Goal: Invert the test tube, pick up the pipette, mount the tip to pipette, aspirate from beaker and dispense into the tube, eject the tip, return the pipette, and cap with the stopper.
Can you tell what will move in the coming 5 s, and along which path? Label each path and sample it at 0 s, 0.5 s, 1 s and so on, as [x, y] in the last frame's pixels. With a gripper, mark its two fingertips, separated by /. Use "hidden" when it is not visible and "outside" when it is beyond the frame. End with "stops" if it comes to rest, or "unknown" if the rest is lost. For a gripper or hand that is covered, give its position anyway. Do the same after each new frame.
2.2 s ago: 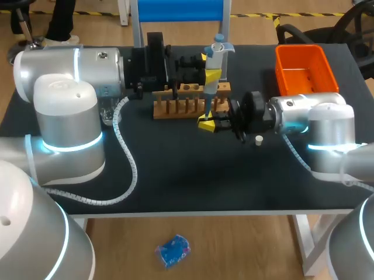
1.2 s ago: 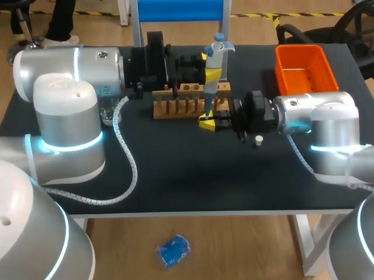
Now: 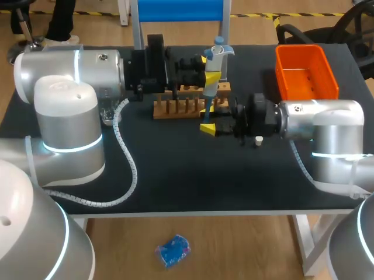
white and blue pipette: [213, 73] [213, 73] [207, 71] [192, 65] [176, 58] [146, 47] [117, 48] [103, 47] [95, 45] [90, 45] [89, 44]
blue pipette tip: [206, 124] [206, 125] [201, 123] [190, 117] [178, 111] [149, 105] [126, 105] [115, 104] [110, 102] [107, 100] [106, 99]
robot's left gripper: [219, 65]/[221, 73] [219, 65]/[221, 72] [222, 57]/[223, 65] [191, 53]/[189, 61] [183, 51]/[181, 59] [149, 39]/[148, 46] [111, 39]/[112, 46] [110, 39]/[111, 45] [97, 36]/[99, 42] [94, 35]/[95, 41] [92, 35]/[94, 41]
robot's right gripper: [198, 126]/[197, 115] [209, 144]/[203, 120] [224, 150]/[214, 129] [224, 150]/[213, 128] [224, 150]/[213, 128] [203, 149]/[197, 124] [177, 149]/[176, 123] [176, 149]/[176, 124] [159, 155]/[161, 129] [140, 152]/[148, 129] [127, 145]/[137, 124]

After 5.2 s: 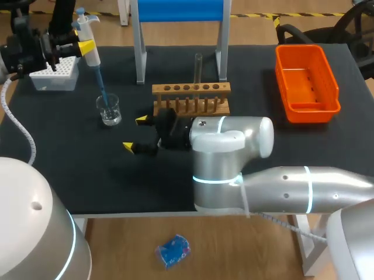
white and blue pipette: [88, 44] [88, 44] [90, 46] [92, 49] [93, 54] [95, 59] [97, 63] [97, 65] stops
blue pipette tip: [105, 99] [105, 98] [106, 98] [107, 99] [108, 103] [110, 106] [111, 109] [111, 110] stops
robot's left gripper: [92, 35]/[94, 41] [92, 35]/[94, 40] [92, 35]/[95, 40] [95, 39]/[98, 45] [96, 45]/[99, 50] [97, 51]/[101, 56] [98, 55]/[101, 60] [98, 56]/[102, 61] stops
robot's right gripper: [123, 144]/[134, 123] [120, 141]/[132, 121] [119, 141]/[132, 121] [119, 142]/[131, 121] [119, 142]/[131, 121] [119, 142]/[131, 121] [119, 142]/[131, 121] [119, 142]/[131, 121] [119, 142]/[131, 121] [119, 142]/[131, 121] [120, 135]/[131, 113]

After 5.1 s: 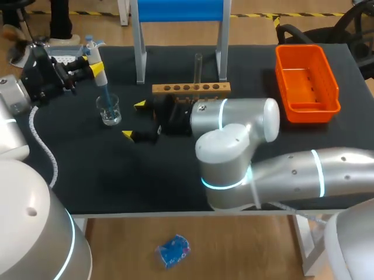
robot's right gripper: [122, 133]/[133, 109] [134, 106]/[143, 82] [146, 75]/[153, 52] [137, 56]/[135, 34] [140, 54]/[131, 35] [125, 44]/[116, 28] [105, 28]/[103, 26] [102, 28]/[102, 28] [86, 31]/[86, 31] [80, 33]/[80, 33] [81, 35]/[81, 35]

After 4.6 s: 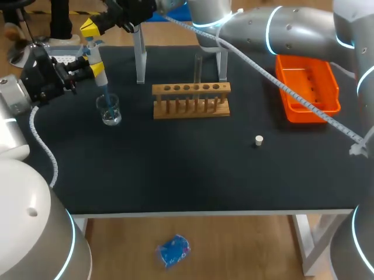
robot's right gripper: [80, 34]/[80, 34] [81, 35]/[81, 35] [81, 36]/[81, 36] [82, 39]/[82, 39] [83, 42]/[83, 42] [84, 45]/[84, 45] [81, 40]/[81, 40] [77, 33]/[77, 33] [88, 35]/[79, 25] [125, 34]/[111, 16] [132, 42]/[122, 21]

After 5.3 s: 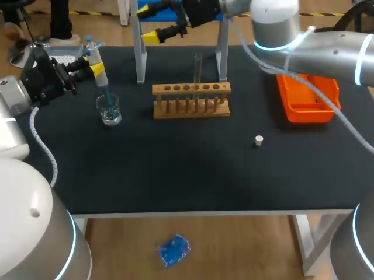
white and blue pipette: [98, 67] [98, 67] [98, 67] [98, 67] [98, 67] [98, 67] [98, 67] [97, 67] [95, 63] [94, 56] [94, 55]
blue pipette tip: [113, 112] [113, 112] [113, 112] [113, 112] [113, 112] [113, 112] [113, 112] [111, 112] [110, 109] [108, 105] [108, 104]
robot's left gripper: [99, 59]/[102, 63] [99, 59]/[102, 63] [99, 59]/[102, 63] [99, 59]/[102, 63] [99, 59]/[102, 63] [99, 59]/[102, 63] [99, 59]/[102, 63] [97, 58]/[101, 62] [97, 55]/[100, 60] [95, 47]/[99, 51] [96, 45]/[100, 50]
robot's right gripper: [143, 39]/[138, 19] [188, 42]/[186, 23] [220, 53]/[220, 32] [220, 65]/[219, 44] [214, 69]/[211, 50] [209, 74]/[205, 56] stops

